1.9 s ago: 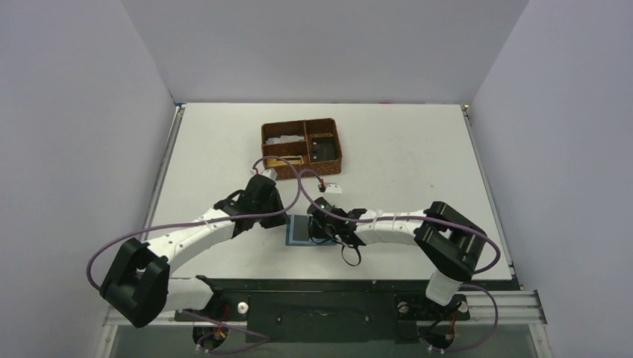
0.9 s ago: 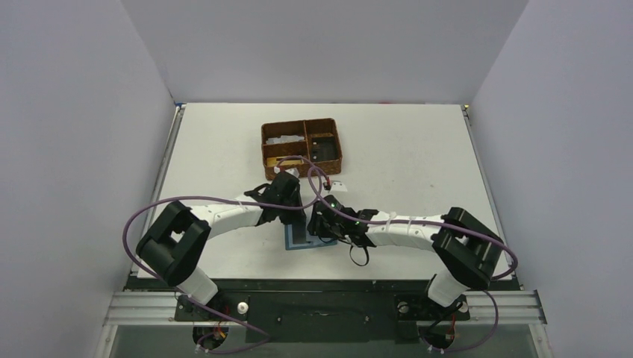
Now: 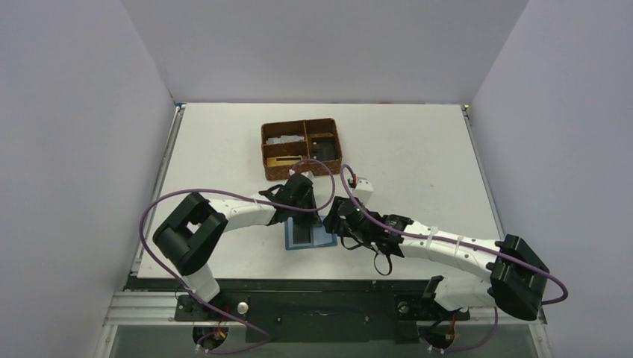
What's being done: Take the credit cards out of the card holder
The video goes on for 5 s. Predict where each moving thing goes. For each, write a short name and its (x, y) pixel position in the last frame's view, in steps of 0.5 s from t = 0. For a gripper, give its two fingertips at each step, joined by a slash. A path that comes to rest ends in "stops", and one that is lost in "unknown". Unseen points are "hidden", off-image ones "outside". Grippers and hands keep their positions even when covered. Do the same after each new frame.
robot's left gripper: (322, 224)/(322, 224) (310, 211)/(310, 211) (293, 221)/(293, 221) (293, 227)/(293, 227) stops
robot's right gripper: (324, 222)/(333, 224) (315, 226)/(323, 227) (302, 228)/(310, 229) (304, 227)/(310, 229) (305, 229)/(310, 231) (307, 229)/(311, 230) stops

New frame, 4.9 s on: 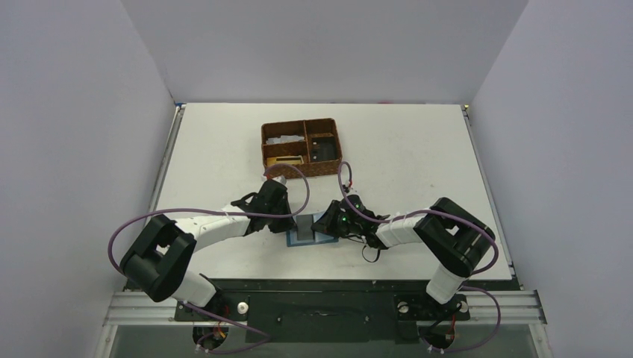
black card: (305, 227) (305, 227) (305, 227) (305, 227) (305, 227) (306, 227) (310, 227) (312, 227) (313, 227) (313, 227) (321, 225)
robot's right gripper: (311, 228)/(312, 228) (311, 228)/(312, 228) (311, 228)/(312, 228) (311, 228)/(312, 228) (312, 229)/(312, 229) (315, 228)/(315, 228) (319, 227)/(319, 227) (318, 227)/(320, 228) (312, 227)/(314, 228) (317, 227)/(317, 227) (330, 226)/(330, 226)

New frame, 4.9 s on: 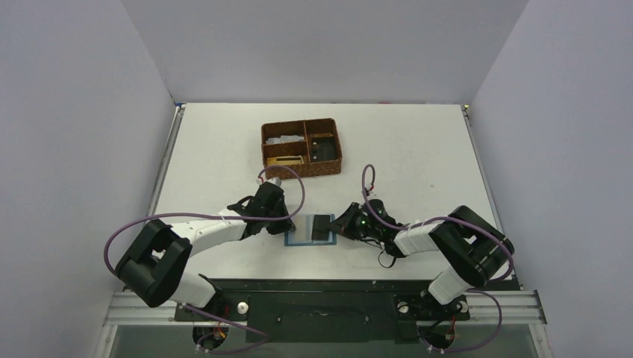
black card: (320, 227) (321, 220) (322, 212) (313, 206) (308, 204) (306, 203) (303, 204) (305, 177) (314, 152) (320, 147) (322, 150)
robot's left gripper: (294, 228)/(294, 228) (292, 228)/(292, 228) (290, 217)/(298, 215) (299, 206)/(305, 202) (305, 203)/(307, 200) (305, 198)/(305, 198) (304, 201)/(304, 201) (300, 176)/(300, 176) (316, 136)/(316, 136) (323, 145)/(323, 145) (325, 133)/(326, 132)
robot's right gripper: (327, 227)/(327, 227) (333, 225)/(333, 225) (329, 213)/(329, 213) (318, 205)/(318, 205) (313, 204)/(313, 204) (312, 204)/(313, 205) (318, 199)/(329, 206) (353, 186)/(369, 195) (371, 171)/(389, 182) (382, 171)/(400, 182) (384, 173)/(402, 184)

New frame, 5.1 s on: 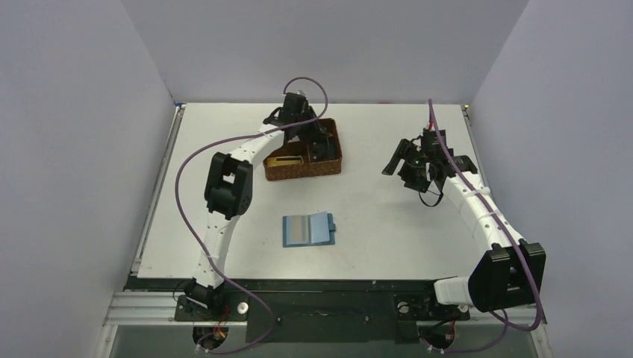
robot's left gripper: (323, 135)/(327, 132) (320, 135)/(327, 130) (319, 130)/(328, 124) (315, 120)/(325, 114) (304, 139)/(316, 132) (292, 169)/(304, 163) (267, 213)/(281, 208) (251, 218)/(264, 211) (250, 222)/(263, 215) stops
robot's right gripper: (384, 172)/(402, 183) (383, 172)/(401, 182) (383, 170)/(401, 181) (382, 168)/(400, 179) (372, 165)/(390, 176) (358, 178)/(377, 187) (319, 214)/(340, 215) (292, 217)/(310, 216) (292, 225)/(307, 223) (292, 230)/(305, 228) (296, 231)/(303, 230)

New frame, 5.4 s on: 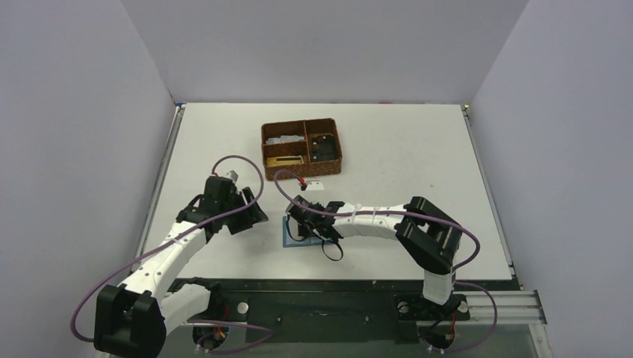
robot's left gripper: (254, 225)/(266, 218) (262, 225)/(271, 220) (278, 230)/(281, 229) (284, 227)/(285, 226) (290, 226)/(290, 225) (293, 225)/(294, 225) (299, 223)/(300, 222) (302, 222)/(303, 222) (311, 223)/(316, 222) (321, 226)/(330, 224) (325, 224)/(335, 222)
robot's right gripper: (302, 229)/(305, 229) (305, 228)/(305, 228) (307, 227)/(307, 227) (309, 228)/(309, 228) (309, 228)/(309, 228) (309, 228)/(309, 228) (309, 228)/(309, 228) (312, 224)/(317, 225) (324, 214)/(330, 215) (337, 218)/(343, 219) (338, 219)/(344, 220)

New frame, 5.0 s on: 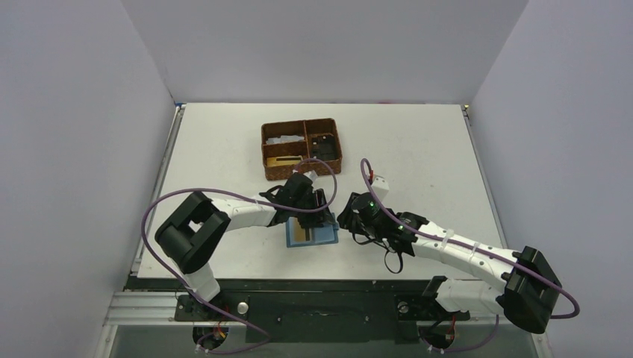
robot's left gripper: (325, 224)/(334, 222) (322, 225)/(333, 222) (317, 217)/(328, 214) (283, 211)/(295, 206) (280, 221)/(285, 219) (281, 222)/(285, 220) (282, 222)/(285, 220) (284, 224)/(285, 224) (291, 232)/(291, 232) (294, 229)/(294, 229) (296, 228)/(296, 228)
robot's right gripper: (338, 219)/(344, 220) (339, 220)/(345, 221) (333, 216)/(339, 218) (313, 217)/(320, 218) (303, 228)/(311, 228) (297, 232)/(307, 231) (297, 233)/(310, 232) (305, 231)/(307, 231) (305, 229)/(308, 230) stops

